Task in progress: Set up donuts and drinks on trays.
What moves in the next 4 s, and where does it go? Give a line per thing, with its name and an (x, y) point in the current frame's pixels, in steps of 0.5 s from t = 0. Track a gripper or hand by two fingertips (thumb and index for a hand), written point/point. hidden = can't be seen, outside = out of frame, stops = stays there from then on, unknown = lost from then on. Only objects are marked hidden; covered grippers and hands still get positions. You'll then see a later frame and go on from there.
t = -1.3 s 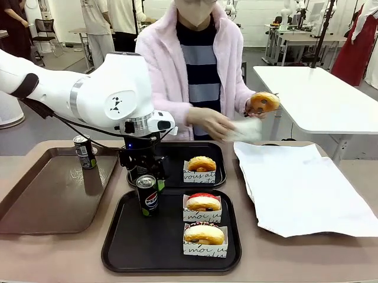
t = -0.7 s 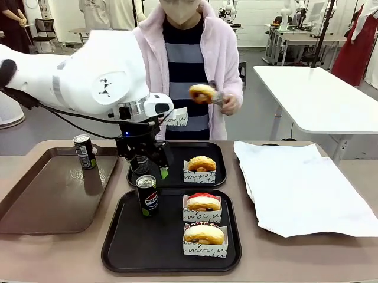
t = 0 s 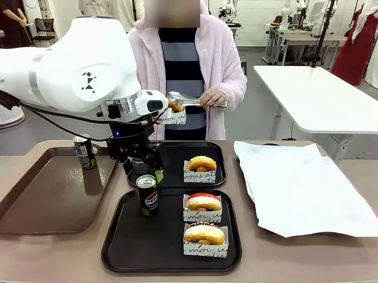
golden glazed donut: (172, 108) (185, 125) (198, 142) (201, 146) stops
white paper box with lettering: (172, 116) (184, 132) (197, 148) (200, 152) stops
metal tongs: (196, 101) (216, 101) (236, 100) (231, 104) (219, 105) (216, 105) (221, 106) (229, 109) (230, 111)
hand on the left: (161, 116)/(161, 121) (173, 128)/(174, 135) (184, 140)/(187, 149) (161, 126)/(159, 131) (141, 118)/(141, 123) (139, 117)/(140, 121) (146, 117)/(147, 121) (151, 119)/(153, 123) (152, 119)/(155, 123)
hand on the right: (200, 100)/(201, 105) (213, 103)/(220, 107) (227, 105)/(238, 109) (222, 109)/(232, 113) (212, 110)/(220, 115) (210, 111)/(217, 115) (215, 110)/(219, 116) (222, 113)/(226, 119) (224, 115)/(229, 122)
robot's left gripper: (160, 180)/(132, 173) (153, 175)/(125, 169) (74, 158)/(43, 162) (68, 152)/(38, 160) (68, 147)/(40, 158) (47, 112)/(37, 137) (14, 130)/(14, 153) outside/(4, 158) outside/(5, 158)

